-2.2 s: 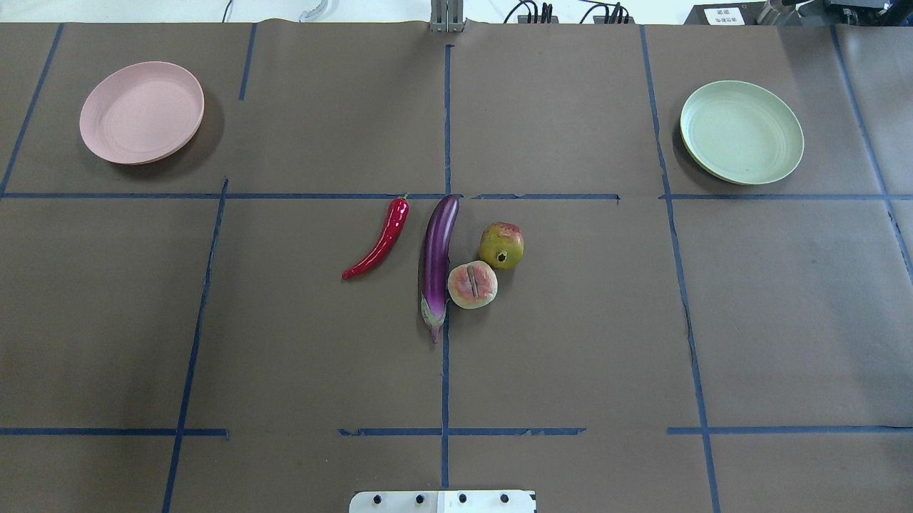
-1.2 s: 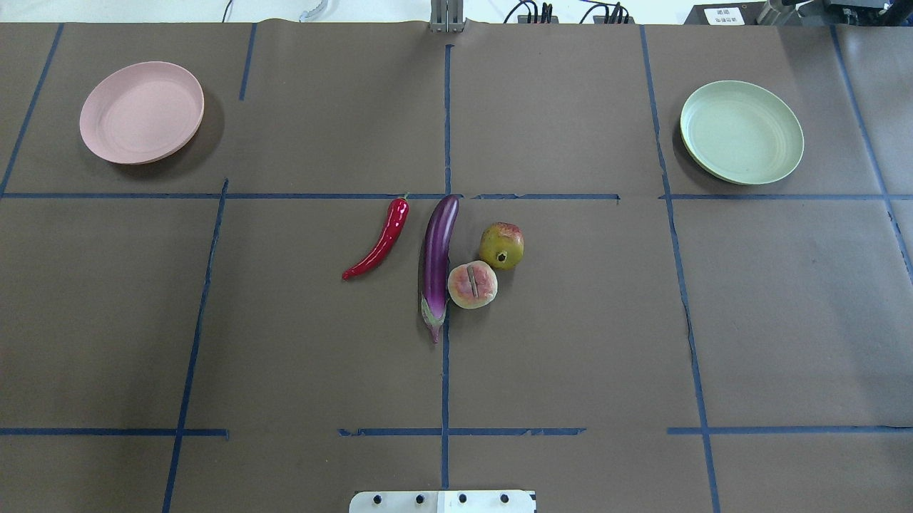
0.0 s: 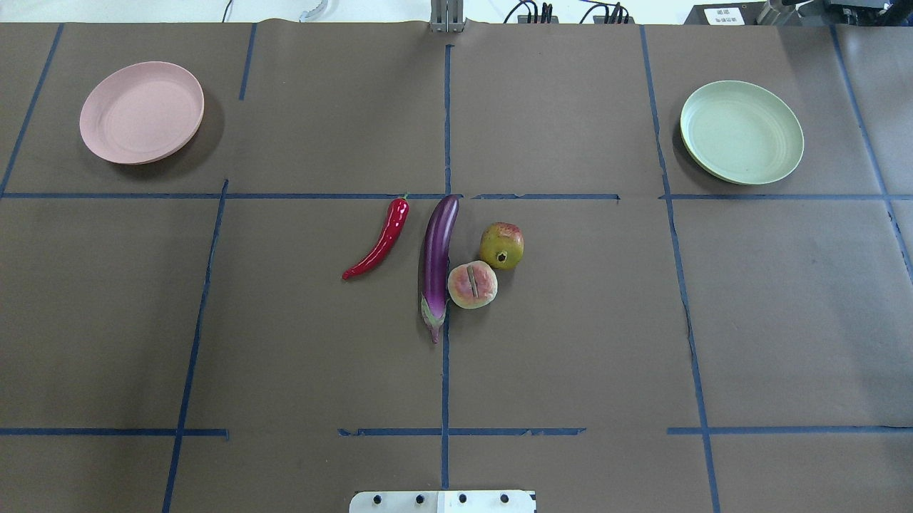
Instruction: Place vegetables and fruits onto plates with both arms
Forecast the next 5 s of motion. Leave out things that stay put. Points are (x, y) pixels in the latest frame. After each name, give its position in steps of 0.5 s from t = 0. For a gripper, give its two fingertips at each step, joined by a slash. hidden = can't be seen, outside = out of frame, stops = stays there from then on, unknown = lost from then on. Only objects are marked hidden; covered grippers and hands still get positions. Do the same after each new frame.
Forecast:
green-red pomegranate: (501, 245) (501, 245) (501, 245) (501, 245) (501, 245) (501, 245) (501, 245) (501, 245) (501, 245) (501, 241) (503, 225)
robot's right gripper: outside outside outside (793, 219)/(843, 215) (645, 212)/(699, 215) (545, 228)/(602, 241) (500, 228)/(555, 246) (480, 225)/(532, 243) (474, 232)/(524, 248) (476, 238)/(524, 253) (481, 225)/(521, 238)

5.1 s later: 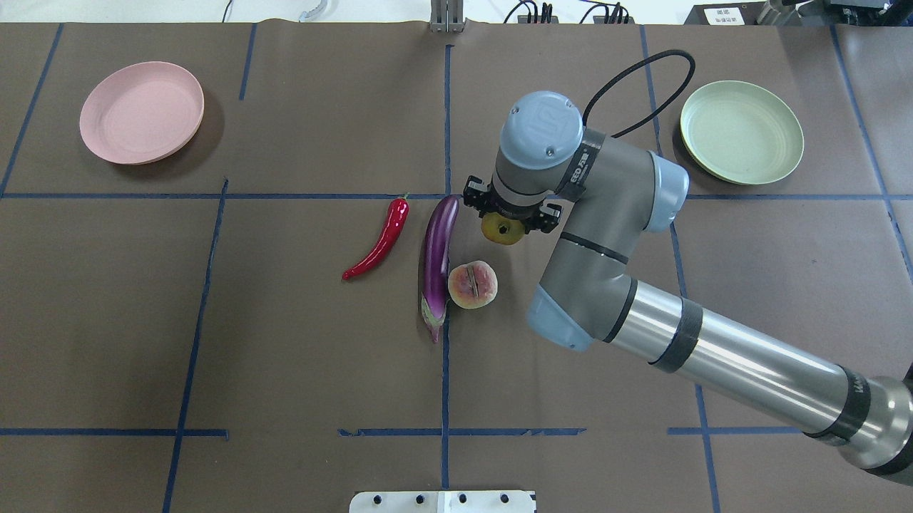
green-red pomegranate: (504, 222) (569, 161) (660, 127) (728, 113) (754, 124) (764, 141) (767, 148) (767, 147) (767, 148) hidden (767, 148)
purple eggplant: (437, 265) (437, 265) (437, 265) (437, 265) (437, 265) (437, 265) (437, 265) (438, 266) (439, 261) (414, 198) (330, 137)
robot's left gripper: outside outside/(34, 206) (106, 193)/(157, 200) (230, 202)/(284, 205) (323, 210)/(378, 212) (378, 216)/(431, 216) (412, 237)/(461, 238) (420, 248)/(463, 249) (429, 249)/(449, 250) (411, 180)/(429, 180) (327, 124)/(345, 121)
robot's right gripper: (485, 215)/(525, 229) (546, 155)/(588, 167) (646, 118)/(689, 121) (706, 116)/(747, 114) (730, 128)/(769, 126) (737, 134)/(783, 131) (739, 121)/(788, 119) (721, 107)/(769, 111) (661, 122)/(708, 134) (567, 182)/(616, 199) (507, 239)/(556, 258)

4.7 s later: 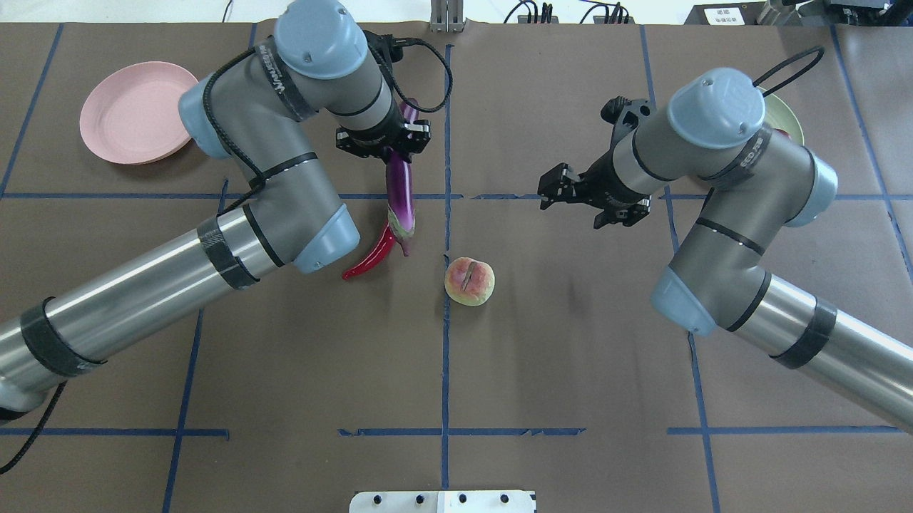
purple eggplant: (401, 172) (299, 121) (195, 93) (146, 106) (138, 111) (129, 116) (123, 120) stops
pink peach: (469, 282) (469, 282) (469, 282) (469, 282) (469, 282) (469, 282) (468, 282) (462, 283) (475, 257) (539, 177) (629, 141)
robot's left gripper: (390, 160)/(408, 159) (292, 110)/(310, 107) (187, 80)/(206, 79) (135, 95)/(153, 94) (116, 108)/(137, 106) (83, 82)/(135, 75) (79, 81)/(130, 69) (95, 84)/(144, 68) (184, 112)/(231, 94) (274, 147)/(322, 137) (329, 165)/(377, 167)
robot's right gripper: (544, 205)/(593, 222) (494, 247)/(544, 267) (462, 255)/(514, 277) (455, 256)/(508, 277) (452, 259)/(504, 279) (442, 262)/(493, 281) (441, 262)/(491, 280) (441, 271)/(488, 287) (448, 250)/(491, 266) (517, 167)/(561, 182) (622, 126)/(667, 132)

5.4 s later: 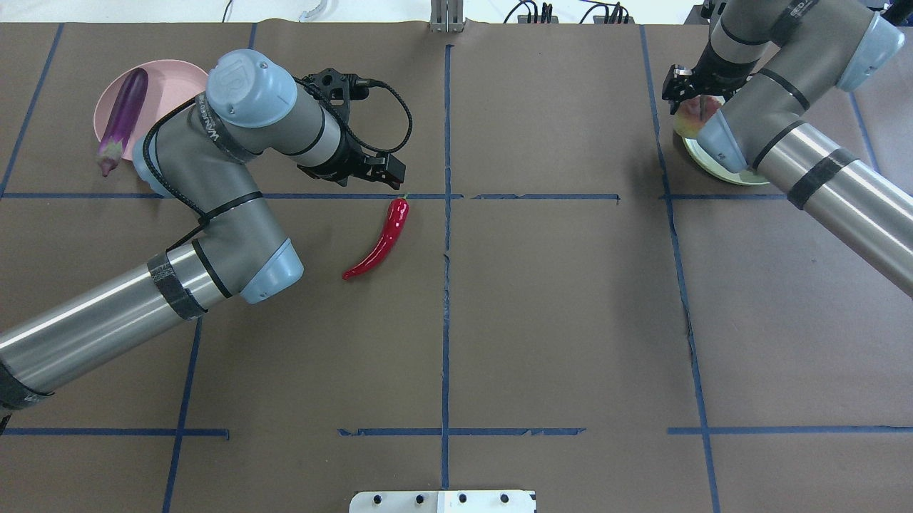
pink peach: (698, 114) (720, 113) stops
red chili pepper: (382, 242) (382, 242) (382, 242) (382, 242) (382, 242) (376, 234) (335, 188) (219, 128) (172, 115) stops
robot's left gripper: (349, 181)/(397, 184) (360, 188)/(408, 197) (373, 230)/(418, 247) (374, 232)/(414, 250) (369, 227)/(405, 245) (375, 236)/(391, 244) (342, 183)/(355, 188) (220, 113)/(236, 114) (158, 108)/(173, 106) (169, 120)/(184, 118) (145, 110)/(185, 107)
robot's right gripper: (671, 114)/(715, 118) (702, 111)/(746, 114) (699, 96)/(750, 99) (708, 70)/(758, 80) (716, 72)/(765, 84) (715, 75)/(764, 88) (717, 76)/(768, 89) (735, 95)/(787, 108) (743, 103)/(795, 117) (746, 107)/(799, 124) (746, 108)/(799, 125)

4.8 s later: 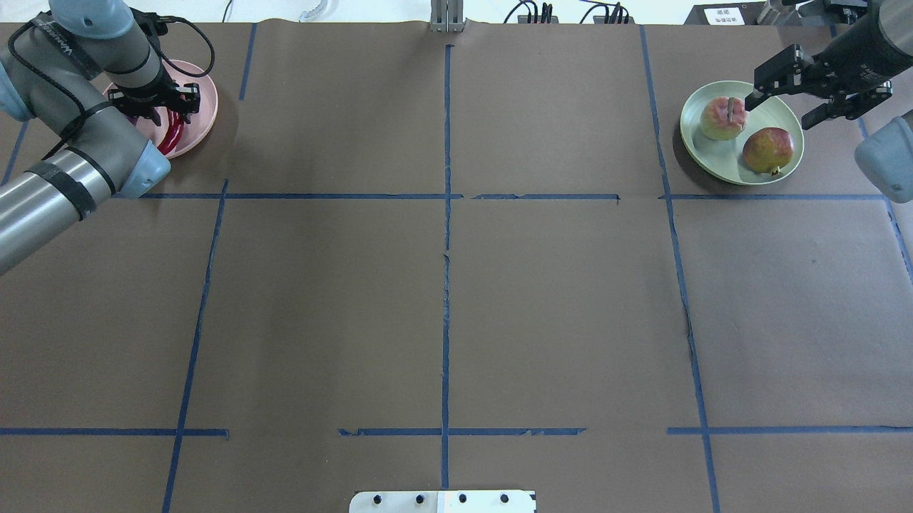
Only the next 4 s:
robot's left gripper: (162, 121)/(185, 120) (124, 84)/(176, 76) (39, 73)/(93, 70) outside outside outside outside stops
robot's right gripper: (746, 108)/(799, 125) (757, 109)/(810, 126) (829, 118)/(883, 126) outside outside outside outside outside outside

